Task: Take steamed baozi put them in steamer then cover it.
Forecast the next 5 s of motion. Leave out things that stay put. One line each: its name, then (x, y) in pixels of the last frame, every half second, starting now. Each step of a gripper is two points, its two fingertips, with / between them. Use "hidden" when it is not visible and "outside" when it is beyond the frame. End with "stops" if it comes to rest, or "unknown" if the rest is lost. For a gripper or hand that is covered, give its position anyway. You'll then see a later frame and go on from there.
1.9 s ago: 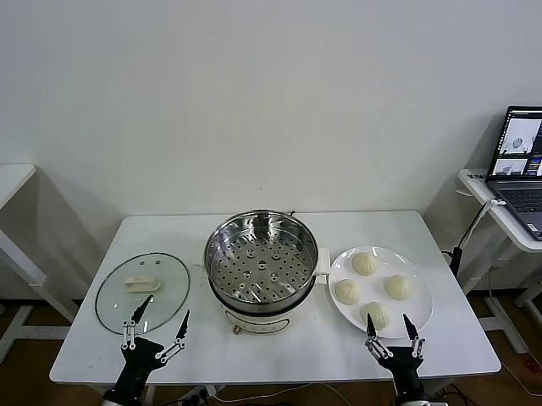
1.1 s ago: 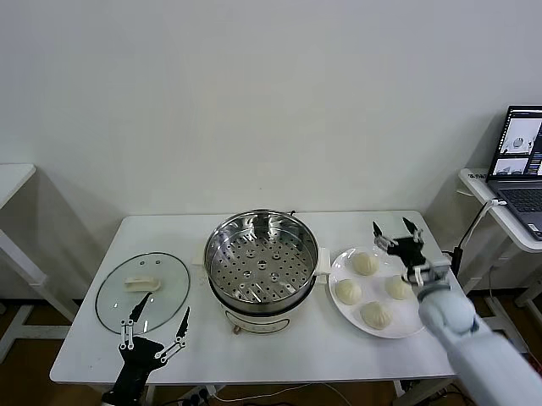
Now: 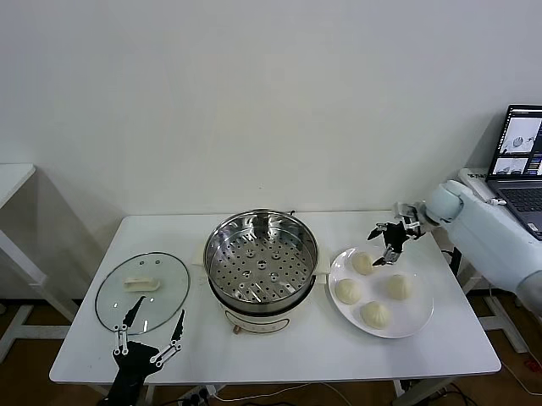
white baozi: (364, 263) (362, 263) (362, 263) (362, 259) (341, 211) (301, 222) (267, 232) (262, 242) stops
robot's left gripper: (141, 299)/(183, 313) (137, 300)/(179, 313) (135, 301)/(177, 313) (133, 298)/(176, 311) stops
robot's right gripper: (373, 243)/(379, 269) (368, 249)/(376, 273) (366, 252)/(374, 274) (365, 242)/(373, 261) (323, 194)/(342, 212) (273, 213)/(297, 222) (258, 233)/(283, 237) (253, 240)/(281, 244) (268, 215)/(297, 229) (343, 217)/(360, 244) (361, 263)/(372, 291)

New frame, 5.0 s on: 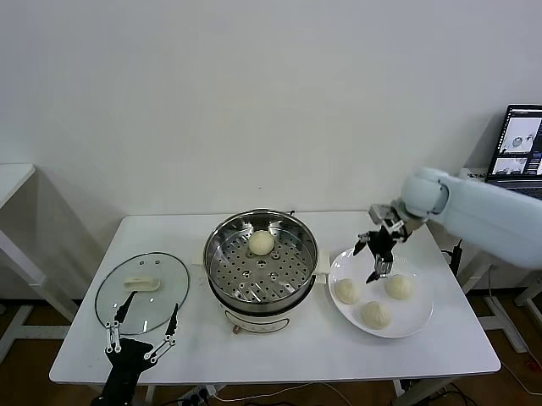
white baozi: (348, 291) (348, 291) (348, 276) (349, 261) (349, 246) (298, 235) (257, 244) (242, 256) (238, 262) (234, 267) (233, 268)
robot's left gripper: (132, 294)/(176, 307) (132, 294)/(176, 307) (130, 295)/(175, 307) (129, 294)/(174, 306) (134, 290)/(178, 302) (136, 287)/(181, 300) (136, 287)/(181, 299) (134, 288)/(178, 299) stops
robot's right gripper: (361, 263)/(372, 291) (355, 274)/(364, 302) (349, 279)/(358, 305) (351, 277)/(358, 298) (346, 225)/(355, 245) (290, 217)/(302, 237) (251, 239)/(261, 259) (237, 253)/(248, 274) (233, 249)/(248, 276) (289, 225)/(308, 252) (367, 261)/(386, 289)

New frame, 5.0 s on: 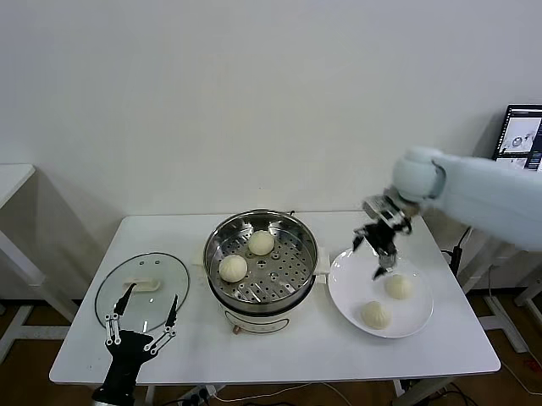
white baozi: (376, 315) (376, 315) (376, 315) (370, 297) (340, 245) (284, 249) (268, 277) (267, 286) stops
robot's left gripper: (132, 287)/(176, 299) (131, 291)/(175, 303) (127, 291)/(172, 302) (125, 290)/(171, 301) (125, 288)/(171, 300) (122, 288)/(169, 299) (117, 285)/(164, 295) stops
robot's right gripper: (367, 261)/(386, 289) (380, 293)/(396, 322) (376, 302)/(391, 329) (373, 295)/(385, 316) (329, 230)/(348, 249) (273, 251)/(299, 256) (259, 280)/(285, 277) (258, 291)/(285, 285) (257, 270)/(292, 267) (327, 208)/(352, 232) (396, 237)/(409, 264)

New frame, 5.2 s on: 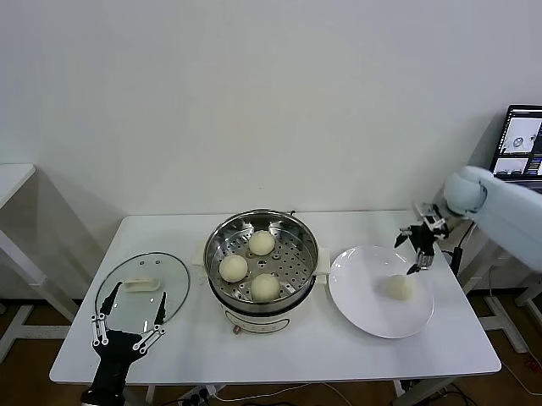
white baozi: (399, 287) (399, 287) (397, 283) (384, 262) (330, 222) (297, 239) (290, 252) (293, 258) stops
robot's left gripper: (118, 286)/(164, 296) (117, 287)/(164, 297) (116, 288)/(163, 298) (117, 285)/(164, 295) (115, 283)/(162, 293) (112, 281)/(160, 291) (110, 283)/(158, 292) (109, 282)/(158, 292) (109, 278)/(157, 288) (106, 263)/(152, 274) (113, 263)/(149, 277)
robot's right gripper: (403, 251)/(414, 279) (404, 272)/(412, 299) (399, 277)/(405, 299) (386, 246)/(395, 266) (326, 216)/(338, 236) (293, 232)/(307, 252) (290, 246)/(303, 265) (289, 245)/(306, 270) (277, 233)/(291, 261) (264, 159)/(251, 192) (355, 172)/(323, 185)

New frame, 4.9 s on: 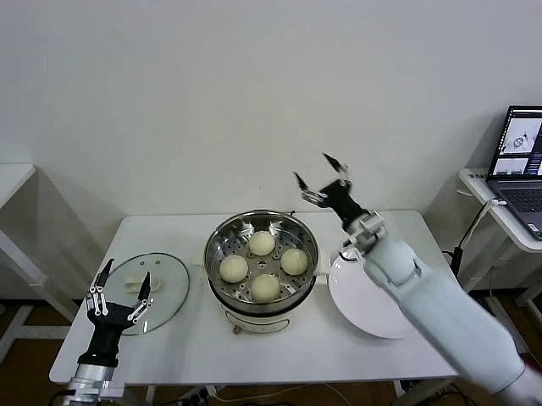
glass lid with white handle: (142, 293) (142, 293) (142, 293) (142, 293) (142, 293) (142, 293) (142, 293) (142, 292) (131, 281) (136, 252) (171, 240)
robot's left gripper: (111, 261)/(149, 275) (127, 278)/(149, 295) (133, 285)/(149, 302) (130, 273)/(144, 290) (128, 267)/(140, 285) (130, 262)/(141, 281) (133, 262)/(143, 279) (139, 269)/(143, 275) (132, 264)/(133, 267) (109, 222)/(112, 225) (181, 205)/(184, 209)
robot's right gripper: (337, 160)/(307, 177) (393, 227)/(359, 231) (400, 260)/(367, 261) (401, 272)/(367, 273) (401, 275)/(368, 275) (399, 277)/(365, 278) (396, 276)/(363, 277) (394, 273)/(361, 275) (394, 273)/(360, 275) (397, 273)/(363, 274) (399, 272)/(366, 272)

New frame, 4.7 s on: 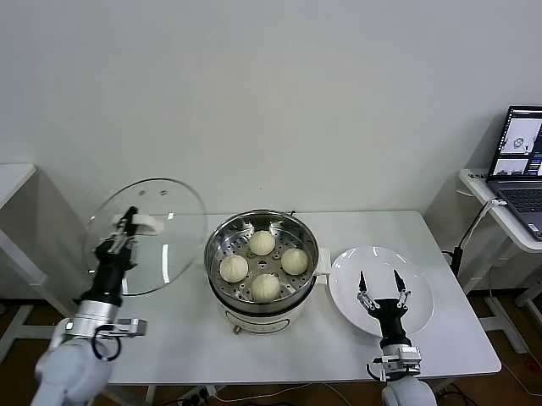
glass lid with white handle: (145, 237) (188, 243) (231, 249) (260, 253) stops
robot's left gripper: (131, 208)/(134, 211) (209, 209)/(212, 212) (243, 218)/(245, 222) (257, 223)/(258, 227) (264, 224)/(265, 228) (265, 227)/(265, 230) (265, 228)/(265, 232) (262, 223)/(263, 241) (246, 224)/(253, 251) (171, 214)/(205, 235) (132, 242)/(172, 252)

